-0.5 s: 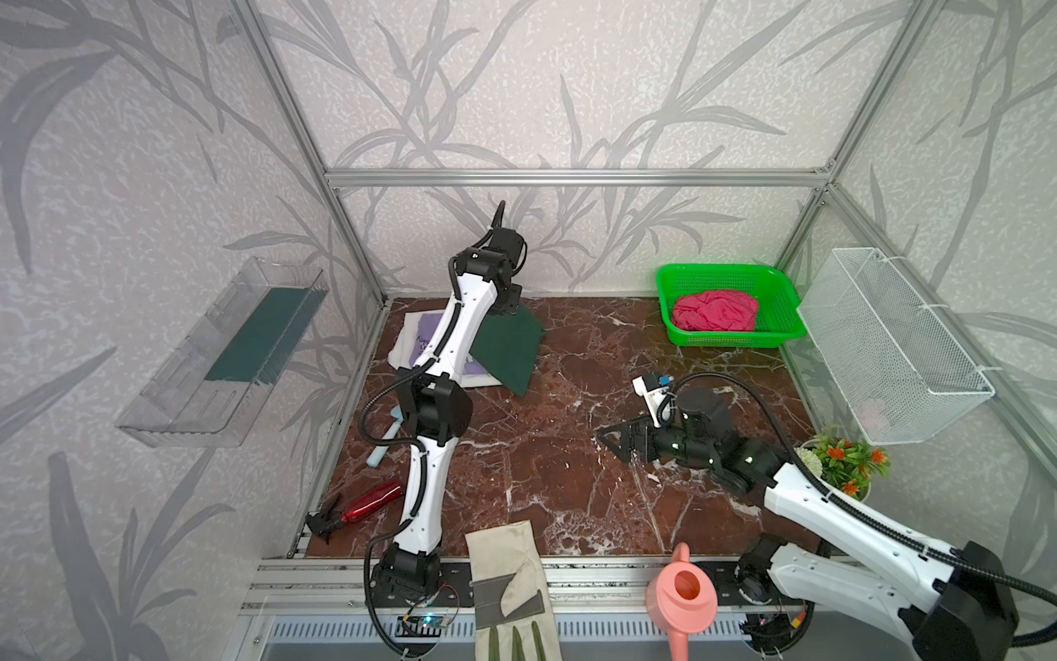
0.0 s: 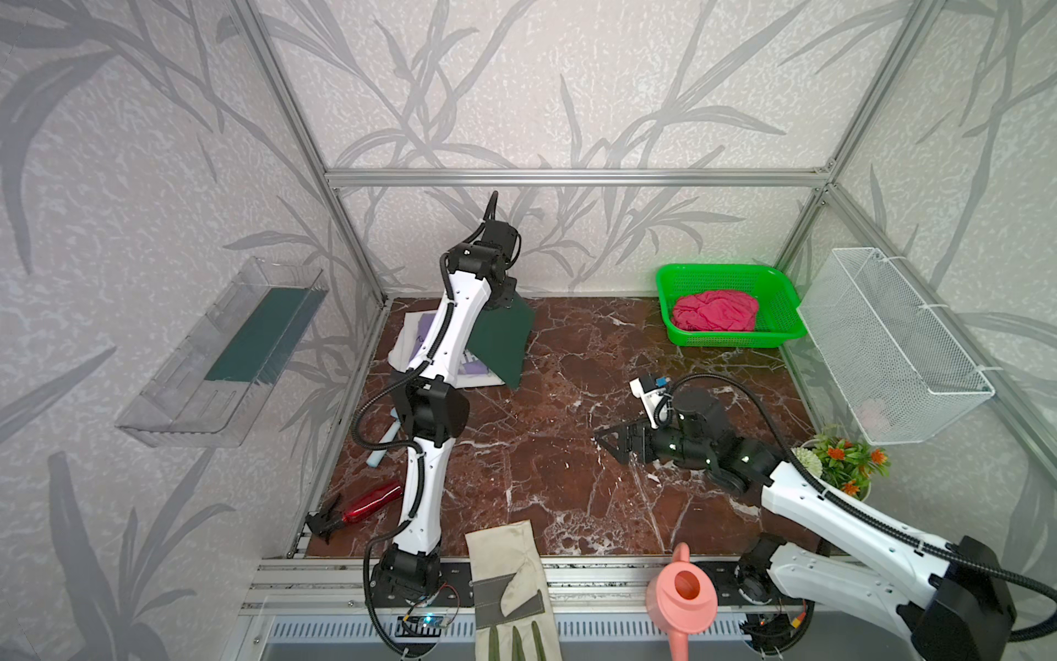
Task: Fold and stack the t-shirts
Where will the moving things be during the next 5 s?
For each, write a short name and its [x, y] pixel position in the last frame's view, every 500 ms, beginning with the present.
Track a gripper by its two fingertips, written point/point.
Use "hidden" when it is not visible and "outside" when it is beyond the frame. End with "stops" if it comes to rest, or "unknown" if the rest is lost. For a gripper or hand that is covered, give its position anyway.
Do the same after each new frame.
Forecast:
dark green t-shirt: [502, 339] [489, 334] [477, 329] [467, 328] [461, 336] stops
robot's left gripper: [489, 296]/[491, 297] [469, 288]/[472, 289] [453, 294]/[456, 295] [435, 297]/[438, 297] [427, 310]/[430, 310] [419, 316]/[430, 315] [419, 355]/[429, 351] [412, 357]/[423, 352] [413, 309]/[423, 304] [423, 315]/[432, 310] [436, 299]/[445, 295]
robot's right gripper: [596, 437]/[623, 428] [589, 442]/[617, 435] [582, 442]/[611, 435] [573, 439]/[602, 433] [569, 440]/[598, 435] [566, 441]/[595, 436] [564, 442]/[592, 437] [561, 443]/[589, 438] [558, 441]/[586, 436] [550, 436]/[577, 430] [546, 433]/[573, 428]

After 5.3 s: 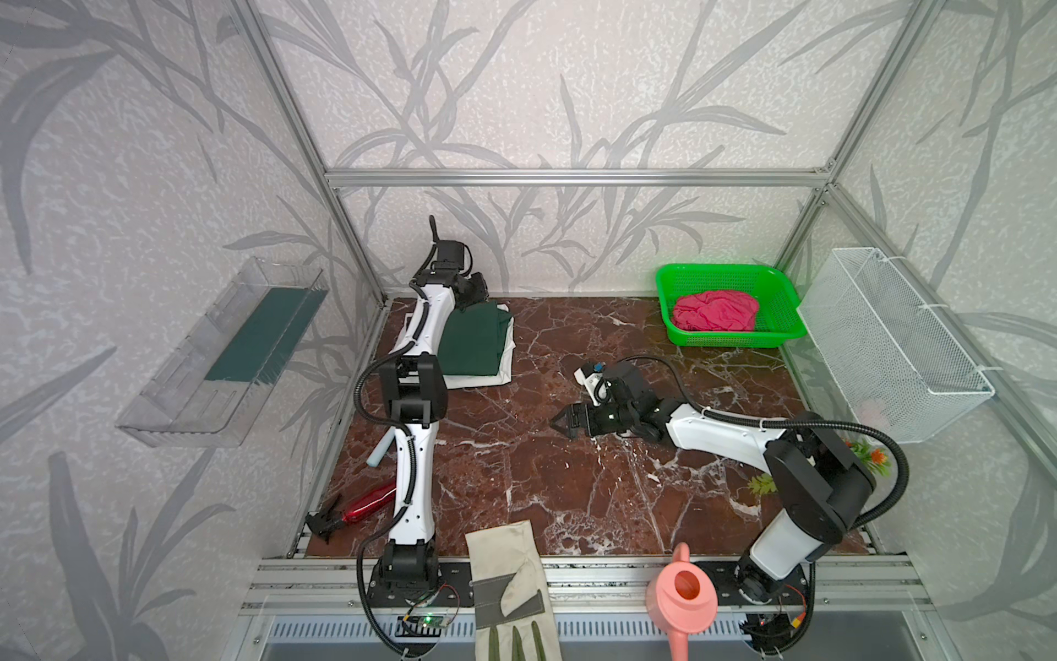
robot's left gripper: [474, 294]/[483, 290] [492, 313]/[500, 309] [495, 306]/[504, 302] [453, 366]/[483, 355] [384, 428]/[426, 412] [402, 406]/[441, 393] [408, 394]/[447, 384] stops
robot's right gripper: [551, 423]/[579, 420] [555, 402]/[582, 398] [563, 402]/[590, 397] [608, 415]/[638, 410] [693, 407]/[733, 411] [679, 396]/[717, 399] [676, 376]/[713, 379] [675, 378]/[711, 381] [675, 378]/[711, 380] [676, 398]/[713, 400] [679, 376]/[717, 380]

